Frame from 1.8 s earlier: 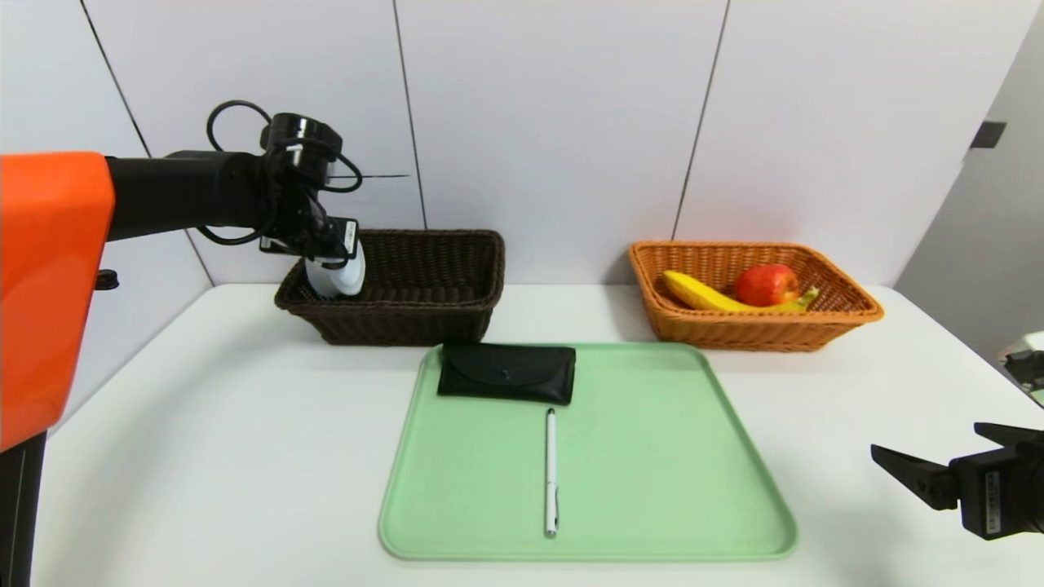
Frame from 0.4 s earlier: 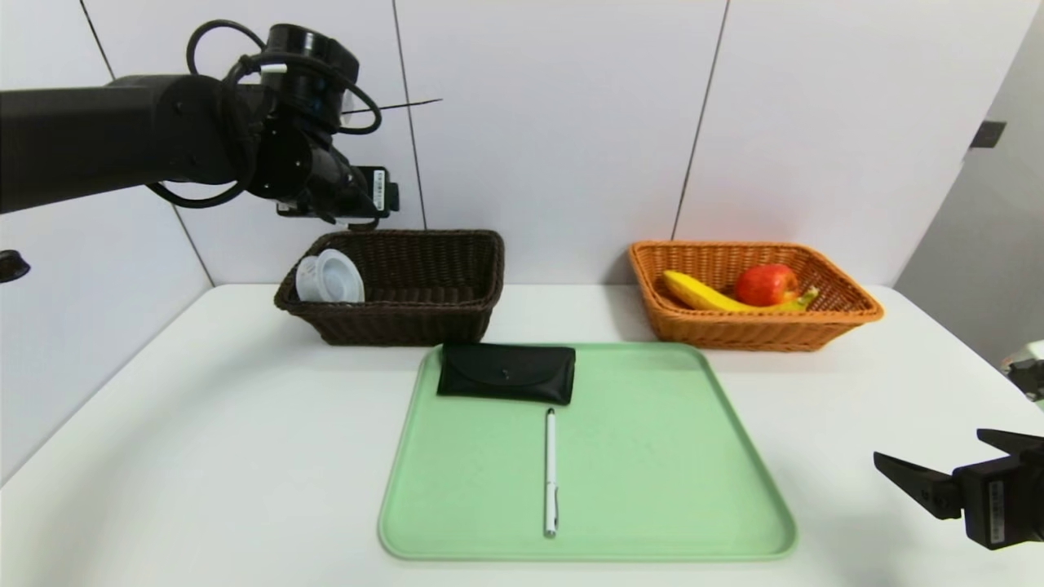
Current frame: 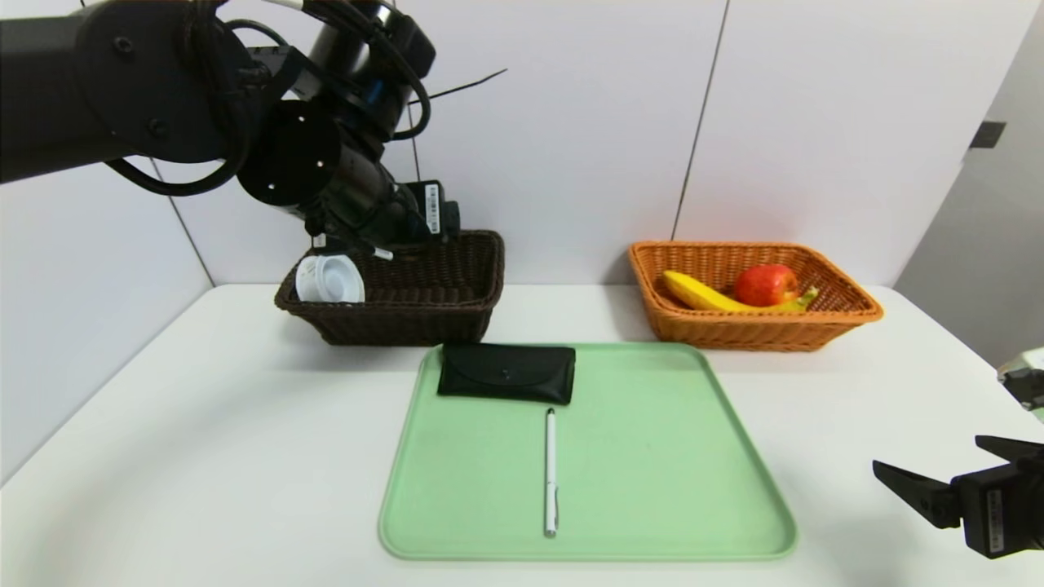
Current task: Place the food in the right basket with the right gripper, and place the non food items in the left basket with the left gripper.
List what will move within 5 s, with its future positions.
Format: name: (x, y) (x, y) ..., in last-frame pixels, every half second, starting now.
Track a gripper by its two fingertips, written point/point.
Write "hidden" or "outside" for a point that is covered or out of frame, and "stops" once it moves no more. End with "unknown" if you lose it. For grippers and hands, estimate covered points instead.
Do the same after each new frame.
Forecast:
white pen: (551, 473) (551, 473) (551, 473) (551, 473) (551, 473) (551, 473) (551, 473) (551, 473) (543, 473) (533, 468) (522, 408)
robot's left gripper: (363, 235)/(447, 227) (385, 331)/(490, 329) (441, 391)/(548, 389) (469, 415)/(568, 410) (479, 436)/(573, 429) (491, 452)/(579, 444) (499, 457)/(583, 451) (503, 452)/(572, 447) (518, 451)/(546, 450) (529, 449)/(532, 449) (520, 386)/(524, 386)
robot's right gripper: (880, 467)/(977, 443) (883, 488)/(980, 460) (885, 506)/(982, 476) (883, 451)/(983, 426) (877, 385)/(979, 364) (872, 368)/(974, 348) (868, 372)/(967, 352) (863, 377)/(962, 357) stops

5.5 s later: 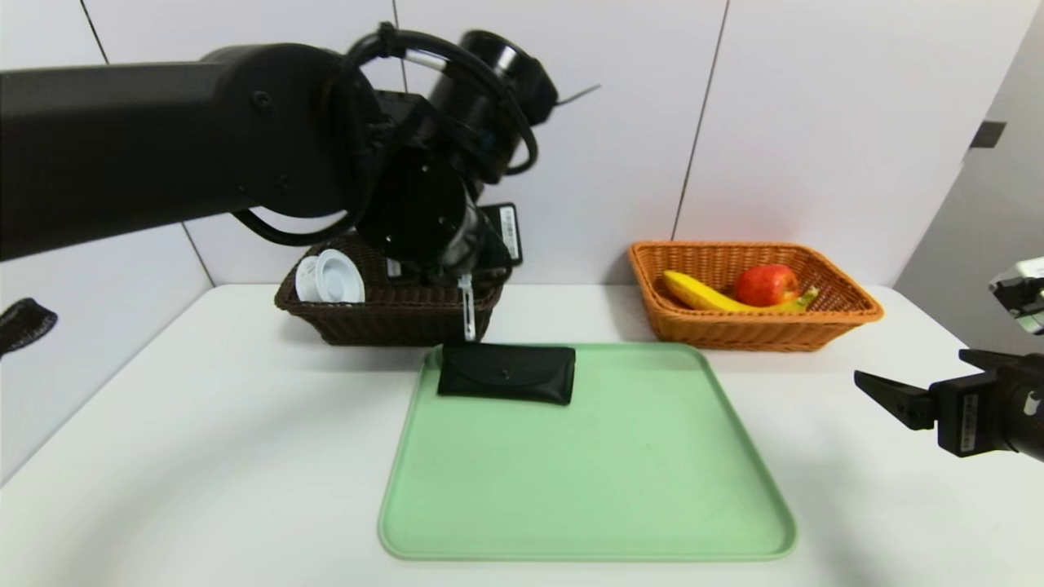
white pen: (465, 282) (412, 202) (384, 241) (362, 276) (365, 281) (362, 278) (371, 282) (375, 297) (375, 298) hidden hidden
robot's left gripper: (462, 248)/(466, 248) (407, 170)/(410, 170) (377, 217)/(380, 217) (361, 257)/(363, 256) (360, 262)/(363, 262) (358, 259)/(361, 258) (369, 259)/(372, 259) (352, 260)/(391, 254) (364, 216)/(424, 208) (416, 206)/(472, 252) (459, 275)/(467, 363)
robot's right gripper: (862, 378)/(960, 358) (863, 370)/(962, 351) (865, 369)/(965, 350) (865, 369)/(964, 352) (864, 370)/(963, 353) (865, 372)/(964, 355) (866, 373)/(965, 356) (866, 372)/(965, 356) (865, 374)/(964, 359) (868, 382)/(966, 365) (864, 398)/(956, 379)

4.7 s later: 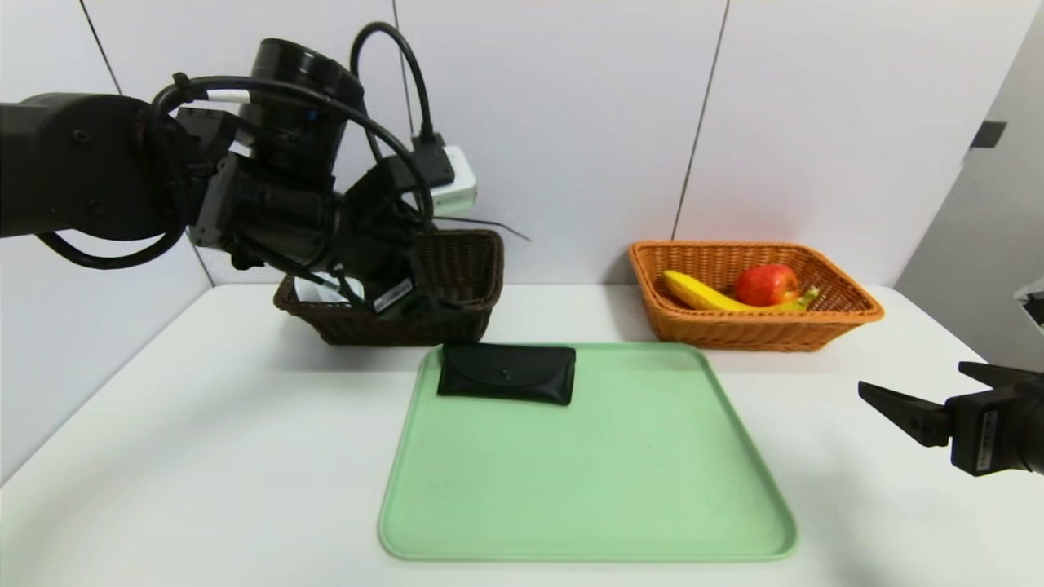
robot's left gripper: (434, 235)/(462, 310) (477, 291)/(482, 380) (503, 304)/(506, 387) (534, 314)/(538, 392) (538, 337)/(542, 411) (536, 345)/(543, 415) (533, 332)/(541, 399) (533, 336)/(542, 402) (534, 330)/(544, 397) (536, 332)/(548, 399) (538, 338)/(550, 405)
robot's right gripper: (866, 389)/(961, 371) (866, 395)/(955, 377) (863, 397)/(947, 382) (857, 402)/(939, 385) (855, 409)/(935, 392) (843, 400)/(923, 384) (834, 396)/(912, 381) (826, 396)/(903, 382) stops

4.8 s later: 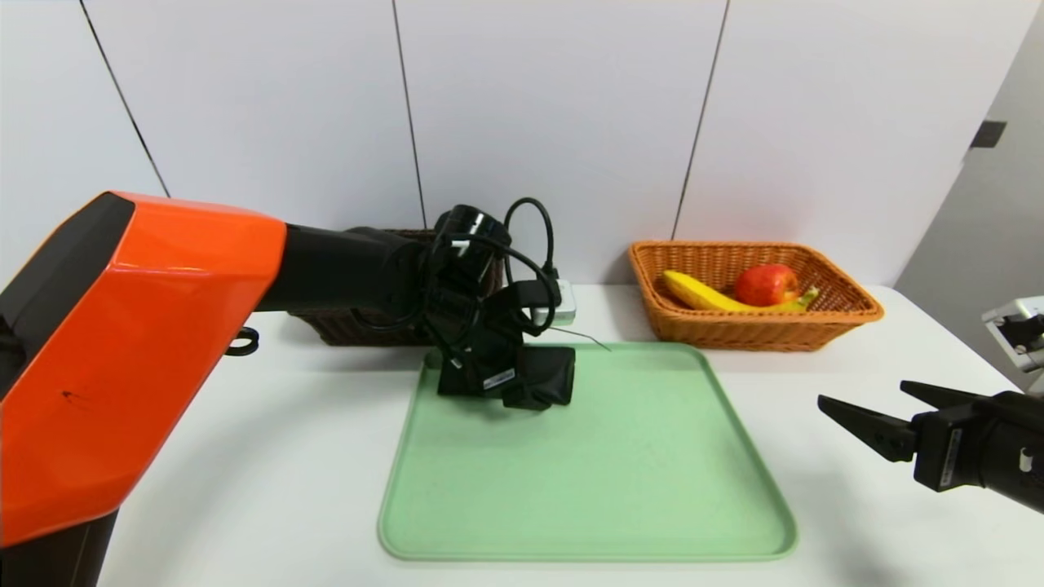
black glasses case: (506, 373) (506, 373) (506, 373) (507, 377) (523, 340) (513, 269) (448, 229) (416, 230) (422, 251) (425, 262) (426, 265)
robot's left gripper: (538, 335)/(550, 402) (540, 346)/(552, 412) (542, 350)/(554, 416) (545, 364)/(551, 398) (558, 338)/(567, 367) (555, 215)/(583, 230) (428, 166)/(459, 169) (402, 187)/(432, 186) (409, 210)/(437, 210) (415, 222)/(442, 222) (410, 223)/(436, 223)

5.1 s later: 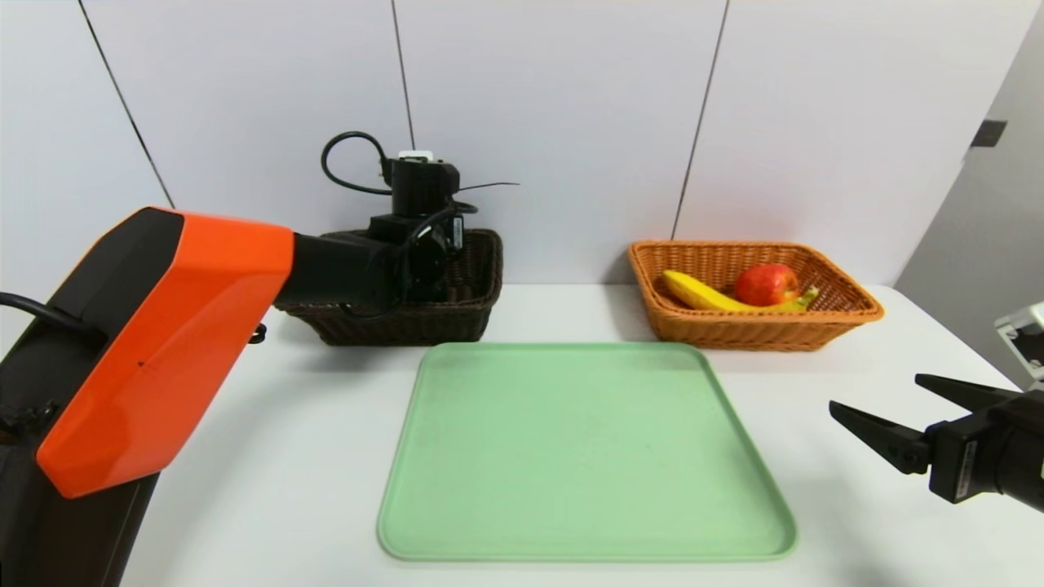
robot's left gripper: (411, 222)/(437, 221) (410, 223)/(436, 222) (399, 221)/(447, 219) (381, 201)/(441, 198) (265, 167)/(349, 166) (41, 240)/(171, 230) outside/(20, 385) outside/(16, 496) outside/(27, 573) outside outside
robot's right gripper: (836, 409)/(917, 383) (837, 409)/(917, 382) (837, 408)/(918, 382) (837, 404)/(918, 378) (849, 388)/(933, 362) (880, 372)/(970, 346) (933, 382)/(1033, 354) (1036, 481)/outside outside outside outside

